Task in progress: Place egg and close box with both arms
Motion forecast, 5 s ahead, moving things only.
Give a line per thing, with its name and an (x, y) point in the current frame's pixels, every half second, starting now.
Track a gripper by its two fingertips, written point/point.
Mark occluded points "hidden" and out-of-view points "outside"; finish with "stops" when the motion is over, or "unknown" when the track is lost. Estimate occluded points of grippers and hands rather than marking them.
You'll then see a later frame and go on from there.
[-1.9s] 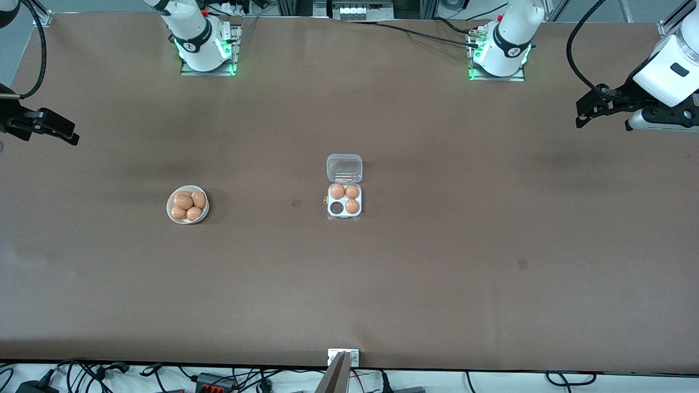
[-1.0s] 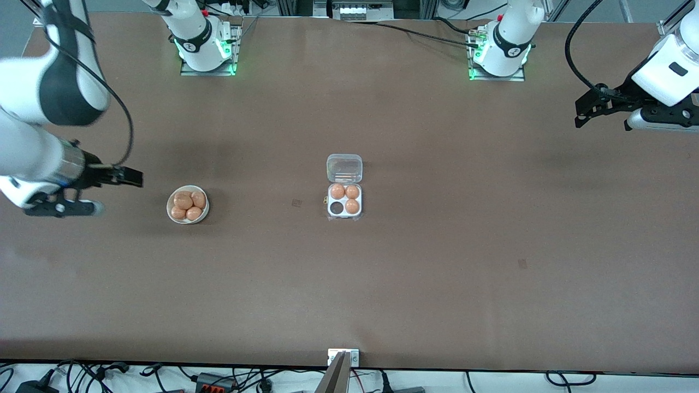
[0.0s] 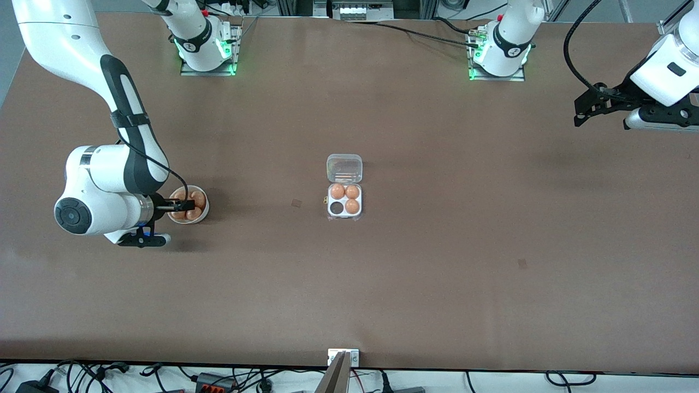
brown egg: (183, 202) (183, 202) (183, 202) (192, 208) (240, 218) (308, 216) (320, 212) (331, 208) stops
robot's right gripper: (161, 203)/(190, 203) (165, 201)/(193, 202) (174, 198)/(190, 198) (173, 206)/(188, 205) (227, 219)/(243, 215) (306, 213)/(321, 210) (326, 202)/(341, 200) (325, 200)/(340, 197) (322, 201)/(344, 197) (288, 213)/(321, 211) (182, 220)/(218, 223)

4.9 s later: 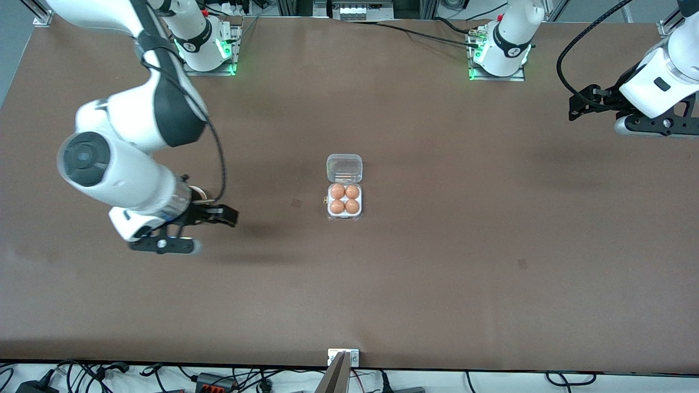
robot's left gripper: (572, 117)/(615, 119) (567, 122)/(609, 125) (571, 130)/(598, 132) (581, 126)/(582, 126) (525, 119)/(526, 119) (427, 134)/(428, 135) (374, 131)/(374, 131) (355, 139)/(355, 139) (344, 180)/(344, 180) (347, 195)/(347, 195) (367, 162)/(368, 162)
robot's right gripper: (195, 221)/(231, 223) (128, 211)/(164, 218) (101, 211)/(138, 218) (47, 190)/(88, 195) (43, 172)/(84, 174) (52, 160)/(92, 162) (51, 151)/(92, 151) (42, 148)/(85, 149) stops

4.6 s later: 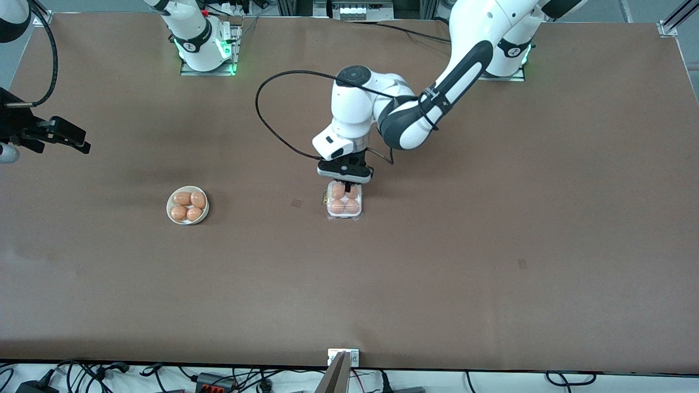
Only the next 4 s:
robot's left gripper: (348, 189)/(348, 189) (375, 160)/(375, 160) (411, 158)/(411, 158) (464, 183)/(468, 185) (506, 191)/(531, 200) (543, 176)/(583, 182) (580, 162)/(624, 163) (609, 143)/(653, 142) (593, 120)/(638, 122)

